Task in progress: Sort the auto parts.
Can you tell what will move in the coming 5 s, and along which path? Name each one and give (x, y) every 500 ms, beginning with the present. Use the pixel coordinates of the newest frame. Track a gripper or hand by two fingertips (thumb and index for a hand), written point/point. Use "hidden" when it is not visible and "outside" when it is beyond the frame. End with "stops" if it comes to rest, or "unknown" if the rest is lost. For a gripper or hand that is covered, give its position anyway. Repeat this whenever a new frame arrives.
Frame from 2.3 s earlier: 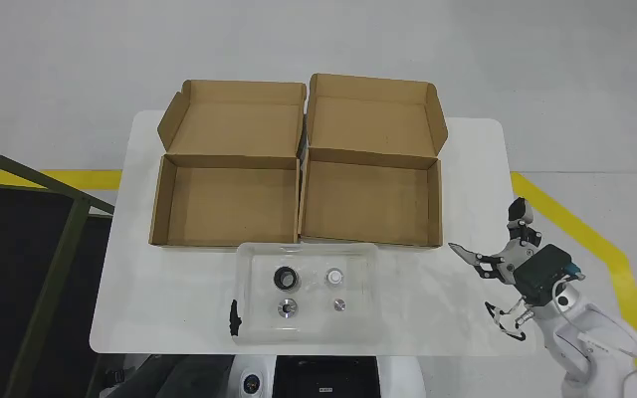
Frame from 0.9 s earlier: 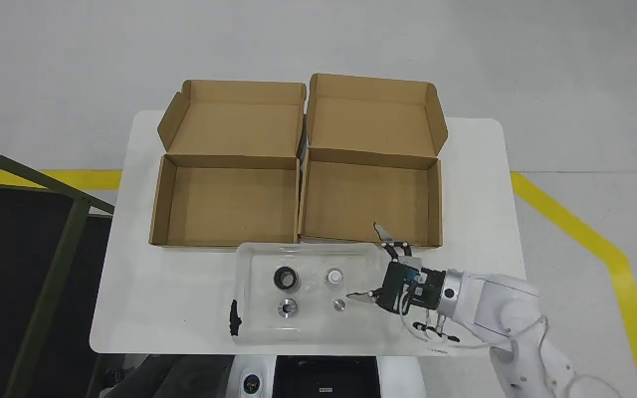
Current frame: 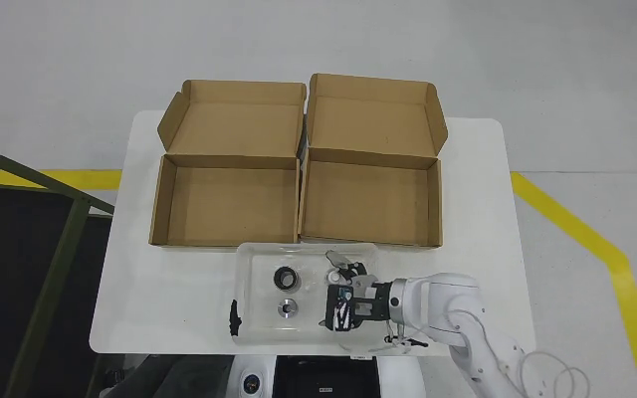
small white bottle: (334, 278) (334, 278) (334, 278) (326, 282) (315, 269) (314, 242) (321, 217) (328, 194) (333, 177) stops
robot's right gripper: (321, 326)/(328, 255) (322, 311)/(330, 252) (325, 293)/(329, 263) (315, 291)/(318, 270) (305, 279)/(309, 254) (304, 253)/(310, 227) (313, 212)/(321, 189) (321, 185)/(330, 168) (323, 179)/(332, 164) (323, 183)/(334, 166) (319, 196)/(348, 148)

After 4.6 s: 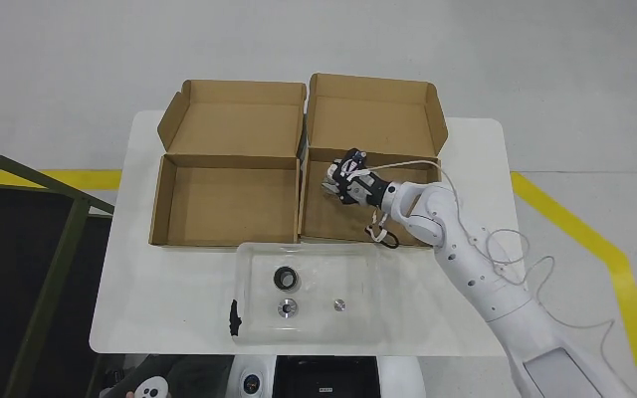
small silver metal plug: (339, 304) (339, 304) (339, 304) (339, 304) (339, 304) (339, 304) (339, 304) (339, 304) (339, 304) (336, 284) (333, 264)
robot's right gripper: (321, 185)/(335, 164) (322, 199)/(353, 146) (329, 233)/(358, 166) (337, 277)/(361, 203) (337, 316)/(349, 242) (333, 327)/(337, 257) (338, 327)/(336, 259) (339, 331)/(335, 268) (335, 312)/(333, 294) (324, 305)/(323, 299) (313, 279)/(313, 272)

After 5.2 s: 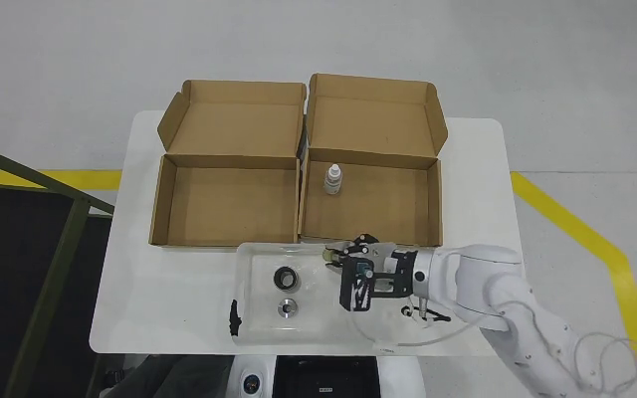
small silver metal plug: (331, 256) (369, 233) (368, 215) (358, 202) hidden hidden hidden hidden hidden (355, 198) (355, 198)
robot's right gripper: (327, 258)/(328, 251) (362, 235)/(364, 228) (362, 216)/(364, 210) (346, 204)/(347, 198) (344, 199)/(345, 194) (350, 199)/(351, 194) (350, 201)/(351, 196) (342, 210)/(350, 181) (338, 211)/(348, 179) (300, 254)/(305, 221) (278, 285)/(280, 248)

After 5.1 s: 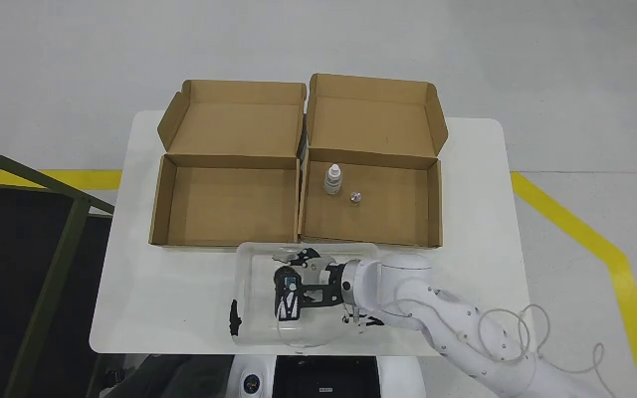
black cylindrical sleeve: (286, 279) (286, 279) (286, 279) (286, 279) (278, 278) (270, 272) (268, 256) (269, 232) (271, 214) (272, 202) (273, 191)
robot's right gripper: (277, 289)/(279, 253) (280, 299)/(281, 255) (282, 298)/(283, 253) (278, 296)/(280, 254) (274, 291)/(274, 262) (265, 287)/(266, 257) (260, 273)/(264, 240) (261, 246)/(267, 214) (260, 219)/(268, 190) (265, 198)/(274, 172) (265, 194)/(274, 169)

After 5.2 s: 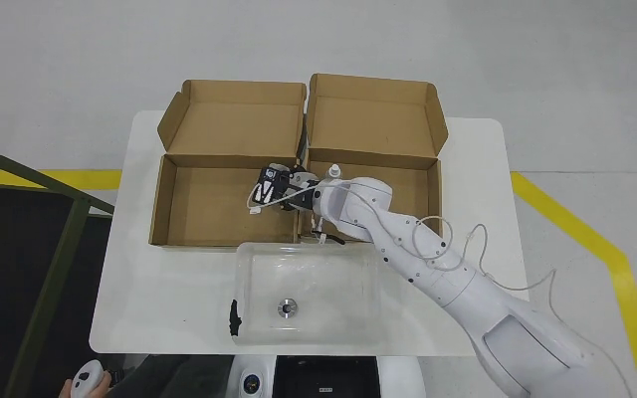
human hand: (69, 380)/(107, 372) (71, 381)/(108, 372) (62, 384)/(101, 374) (46, 396)/(82, 389) outside outside outside outside outside outside outside
robot's right gripper: (266, 193)/(274, 168) (267, 197)/(274, 173) (266, 204)/(276, 168) (246, 213)/(258, 160) (252, 253)/(261, 194) (270, 294)/(271, 230) (275, 326)/(272, 265) (281, 328)/(278, 270) (285, 328)/(281, 277) (280, 314)/(278, 296) (271, 310)/(269, 291)

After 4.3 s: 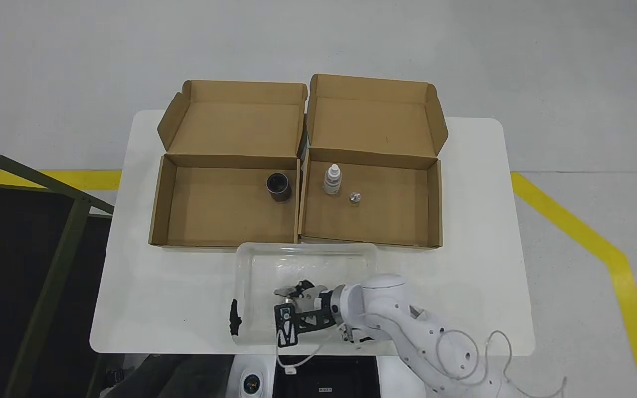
silver flanged metal bushing: (288, 308) (281, 304) (273, 291) (273, 269) (270, 245) hidden hidden hidden hidden hidden (267, 215)
human hand: outside outside outside outside outside outside (43, 396)/(77, 388) (46, 392)/(86, 376) (51, 391)/(90, 376) (55, 392)/(94, 377) outside
robot's right gripper: (282, 320)/(279, 287) (274, 312)/(272, 294) (267, 299)/(265, 278) (264, 278)/(264, 255) (262, 252)/(264, 229) (257, 234)/(259, 213) (254, 224)/(255, 205) (255, 223)/(256, 205) (258, 225)/(259, 209) (260, 230)/(262, 205) (234, 222)/(236, 189)

